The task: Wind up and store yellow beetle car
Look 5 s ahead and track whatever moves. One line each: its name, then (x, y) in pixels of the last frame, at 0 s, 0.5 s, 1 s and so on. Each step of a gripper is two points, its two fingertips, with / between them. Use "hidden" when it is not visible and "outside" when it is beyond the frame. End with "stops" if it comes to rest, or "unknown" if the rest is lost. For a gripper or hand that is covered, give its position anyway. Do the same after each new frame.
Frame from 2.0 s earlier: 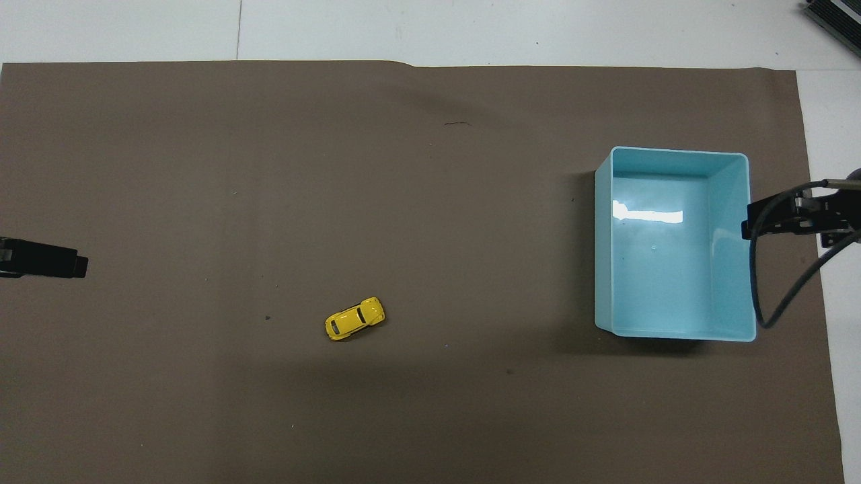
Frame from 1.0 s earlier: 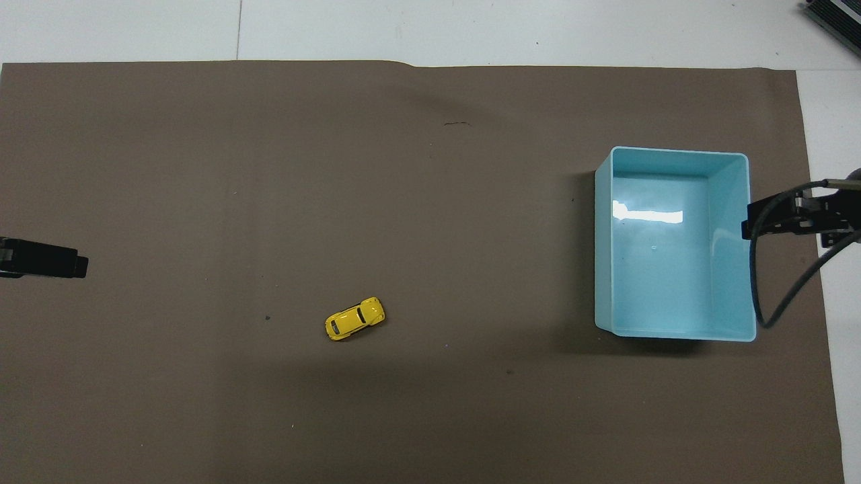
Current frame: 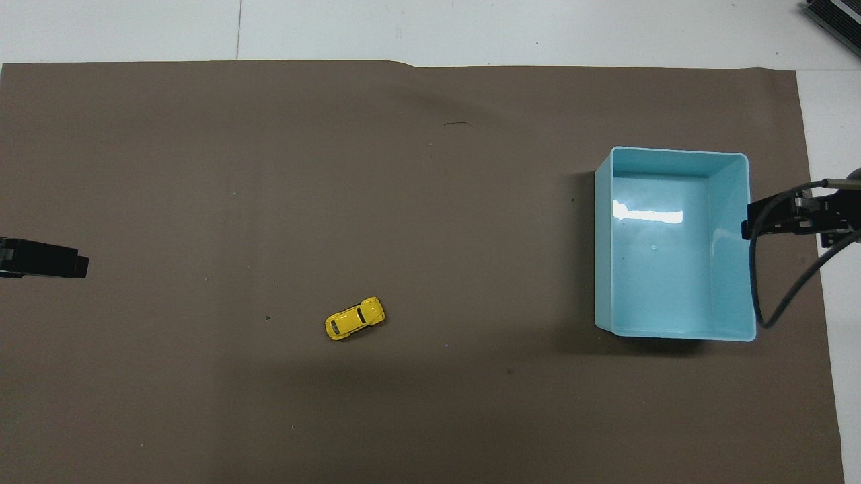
robot's left gripper: (76, 266)/outside (81, 263)/outside (88, 253)/(3, 276) (90, 246)/(13, 291) (109, 238)/(60, 309) (163, 233)/(155, 307) (201, 233)/(220, 296) (268, 258)/(290, 313) (335, 296)/(353, 345) (344, 298)/(361, 344) (340, 296)/(361, 340)

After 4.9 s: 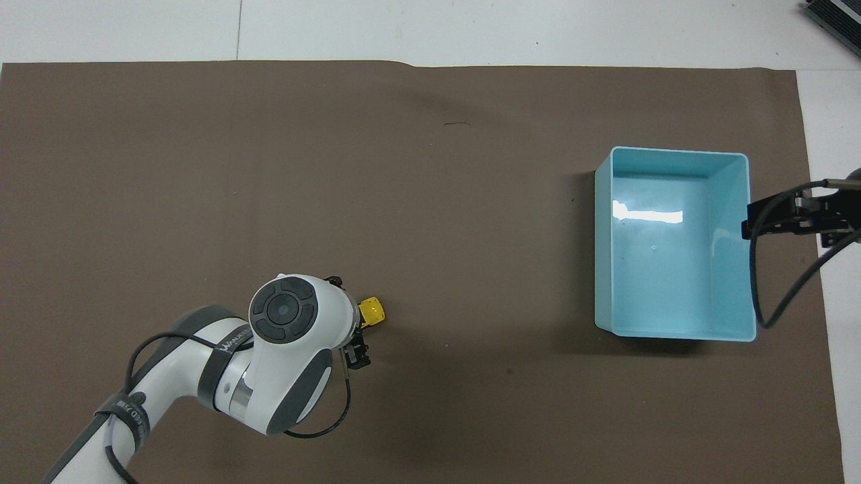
yellow beetle toy car: (355, 319) (355, 319) (355, 320) (345, 324) (323, 331) (318, 334) (314, 336) (326, 331) (390, 301) (487, 254) (552, 221)
robot's left gripper: (340, 296)/(361, 340) (346, 306)/(358, 330) (348, 309)/(356, 327) (336, 313)/(345, 331) (312, 321)/(321, 339) (306, 324)/(315, 342) (302, 326)/(310, 345) (288, 317)/(304, 353) (274, 274)/(296, 320) (248, 228)/(271, 281) (247, 200)/(255, 262)

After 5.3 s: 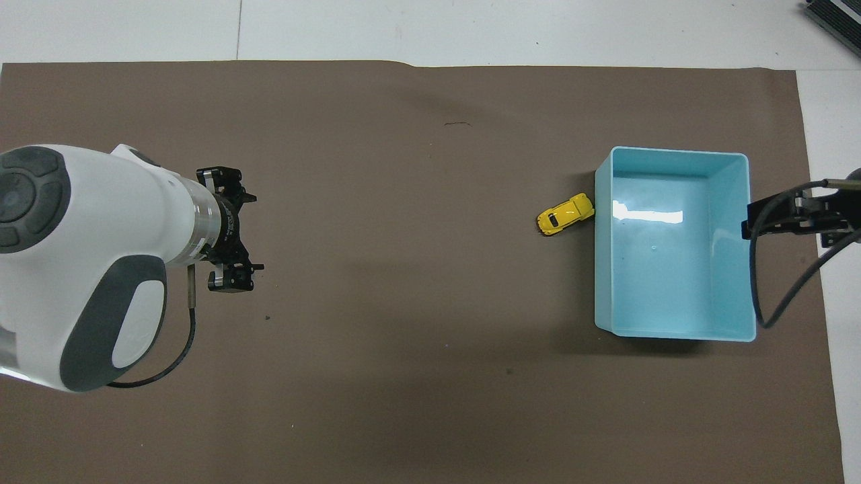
robot's left gripper: (248, 190)/(242, 255) (217, 169)/(184, 232) (174, 171)/(107, 202) (143, 217)/(66, 216) (126, 252)/(49, 244) (88, 251)/(10, 244) (66, 243)/outside (78, 235)/outside stops
robot's right gripper: (816, 241)/(744, 234) (799, 230)/(728, 225) (721, 222)/(657, 207) (660, 226)/(605, 198) (625, 222)/(583, 184) (589, 230)/(565, 182) (556, 238)/(539, 192) (559, 245)/(546, 201) (564, 244)/(550, 201) (567, 241)/(556, 203) (562, 229)/(555, 209)

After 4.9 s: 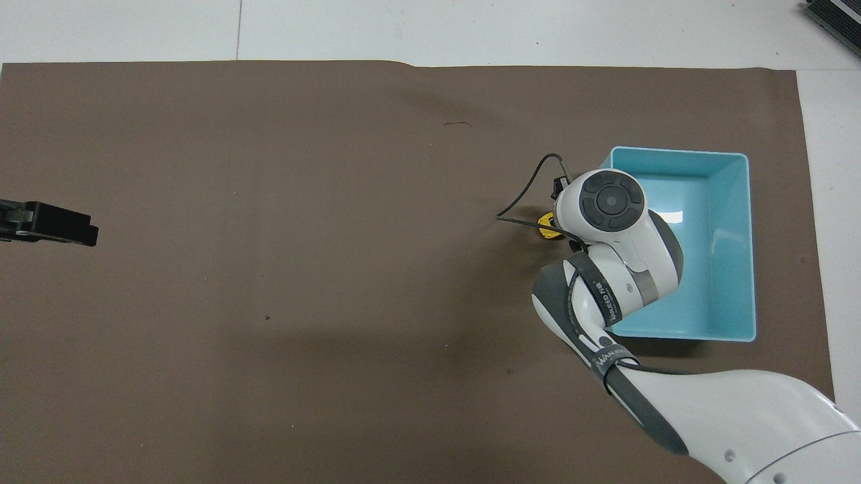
yellow beetle toy car: (566, 216) (566, 216) (541, 219) (564, 219) (609, 217) (640, 211) (692, 211) (684, 217) (673, 232) (664, 250) (659, 255)
robot's right gripper: (563, 228)/(557, 208) (545, 235)/(537, 215) (541, 230)/(531, 209) (563, 232)/(549, 211) (617, 225)/(597, 207) (681, 215)/(657, 203) (702, 214)/(676, 207) (687, 226)/(664, 220) (676, 245)/(654, 240) (669, 257)/(648, 253) (663, 260)/(642, 256)

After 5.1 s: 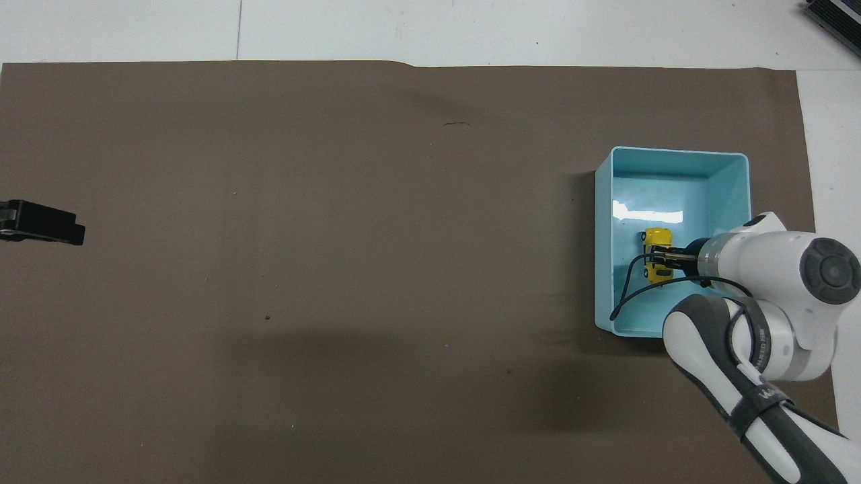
robot's right gripper: (663, 260)/(642, 257) (661, 260)/(636, 256) (669, 250)/(622, 247) (703, 228)/(652, 228) (738, 220)/(681, 219) (769, 227)/(706, 221) (805, 227)/(736, 220) stops

